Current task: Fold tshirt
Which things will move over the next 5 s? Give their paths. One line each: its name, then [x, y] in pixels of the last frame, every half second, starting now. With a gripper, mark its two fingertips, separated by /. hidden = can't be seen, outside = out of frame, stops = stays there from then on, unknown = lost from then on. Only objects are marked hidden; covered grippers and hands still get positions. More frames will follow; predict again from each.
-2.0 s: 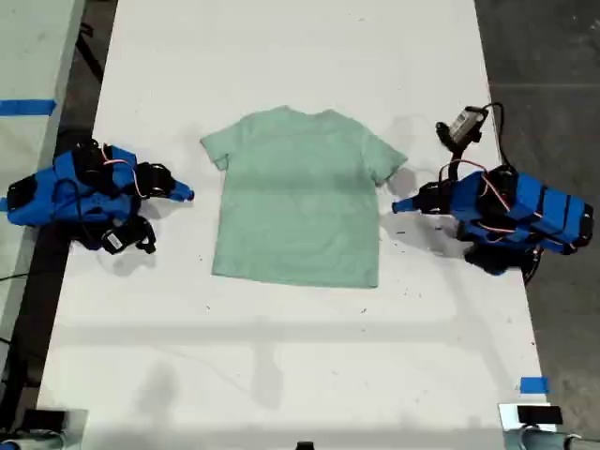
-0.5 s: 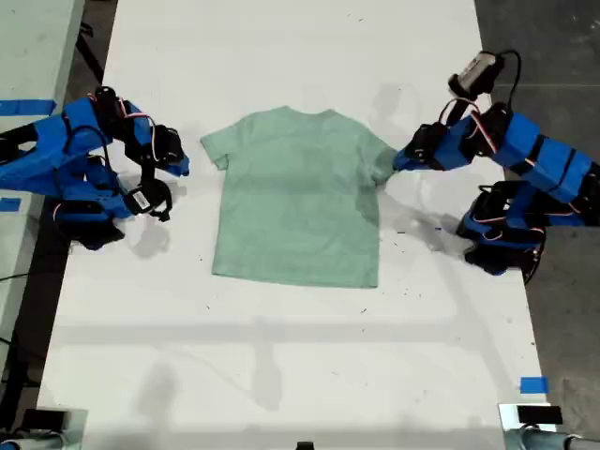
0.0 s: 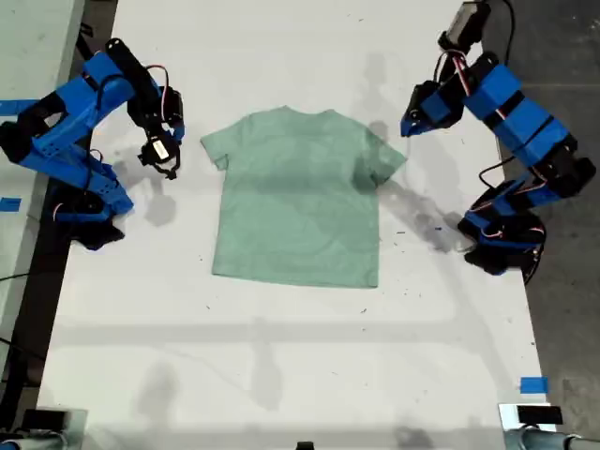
left gripper: [182, 138]/[178, 142] [189, 122]/[185, 127] [189, 122]/[185, 127] [189, 122]/[185, 127] [189, 122]/[185, 127] [189, 122]/[185, 127] [190, 123]/[185, 127] [192, 126]/[188, 130] [205, 124]/[191, 128] [248, 120]/[203, 121] [252, 133]/[213, 137]
right gripper: [402, 133]/[407, 136] [404, 121]/[414, 122] [383, 139]/[412, 143] [382, 160]/[410, 162] [392, 156]/[397, 156] [378, 148]/[383, 148] [332, 143]/[337, 143] [297, 156]/[308, 158] [305, 149]/[334, 152] [316, 156]/[346, 158] [328, 154]/[357, 157]

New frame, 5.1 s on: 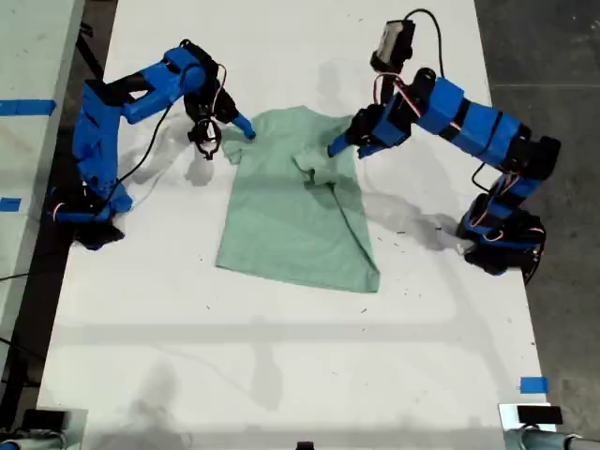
green t-shirt: [294, 200] [287, 195] [278, 189] [280, 190] [283, 192] [283, 192] [283, 192] [283, 192] [289, 191] [295, 194] [287, 193]
left gripper: [253, 136]/[215, 141] [235, 136]/[219, 139] [228, 123]/[224, 126] [259, 128]/[255, 131] [276, 137]/[257, 136] [271, 136]/[228, 131] [253, 195]/[209, 186] [249, 196]/[210, 188] [247, 197]/[209, 188] stops
right gripper: [330, 154]/[359, 157] [339, 158]/[369, 161] [341, 161]/[370, 164] [341, 164]/[371, 166] [341, 167]/[370, 169] [339, 172]/[367, 172] [340, 209]/[371, 203] [336, 232]/[367, 224] [348, 231]/[357, 229] [355, 228]/[360, 226] [329, 228]/[334, 227]

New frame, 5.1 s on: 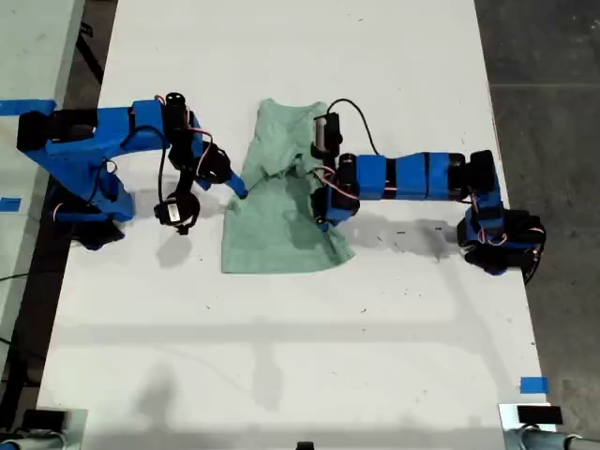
green t-shirt: [285, 192] [280, 190] [284, 190] [283, 190] [278, 191] [274, 192] stops
left gripper: [244, 196]/[206, 189] [245, 196]/[206, 190] [244, 200]/[207, 193] [242, 210]/[208, 203] [232, 219]/[218, 217] [233, 220]/[227, 221] [239, 217]/[234, 218] [249, 217]/[244, 218] [263, 222]/[257, 221] [242, 213]/[229, 206] [225, 225]/[201, 218]
right gripper: [322, 229]/[327, 228] [292, 232]/[303, 231] [284, 227]/[315, 225] [287, 220]/[319, 217] [290, 221]/[322, 219] [292, 223]/[324, 220] [293, 225]/[325, 222] [295, 227]/[326, 224] [300, 232]/[331, 228] [318, 228]/[351, 226] [311, 236]/[345, 233]

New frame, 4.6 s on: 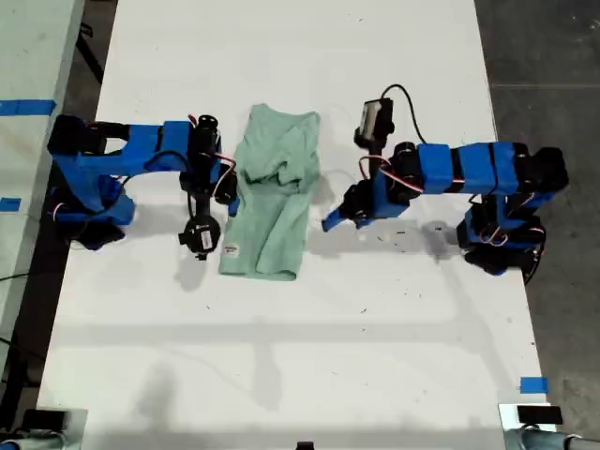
green t-shirt: [272, 192] [272, 192] [272, 192] [273, 192] [276, 199] [281, 215] [286, 199] [292, 173] [295, 163] stops
left gripper: [232, 215]/[217, 206] [223, 228]/[197, 221] [230, 236]/[211, 232] [237, 244]/[226, 242] [246, 255]/[240, 254] [249, 265]/[244, 263] [251, 215]/[246, 215] [256, 167]/[248, 166] [260, 146]/[238, 144] [243, 157]/[210, 156] [202, 202]/[183, 203]
right gripper: [323, 229]/[356, 227] [308, 237]/[342, 234] [302, 244]/[325, 242] [295, 251]/[308, 249] [300, 261]/[305, 259] [311, 272]/[316, 270] [320, 219]/[325, 219] [322, 165]/[330, 166] [325, 146]/[343, 149] [352, 160]/[375, 165] [390, 196]/[400, 201]

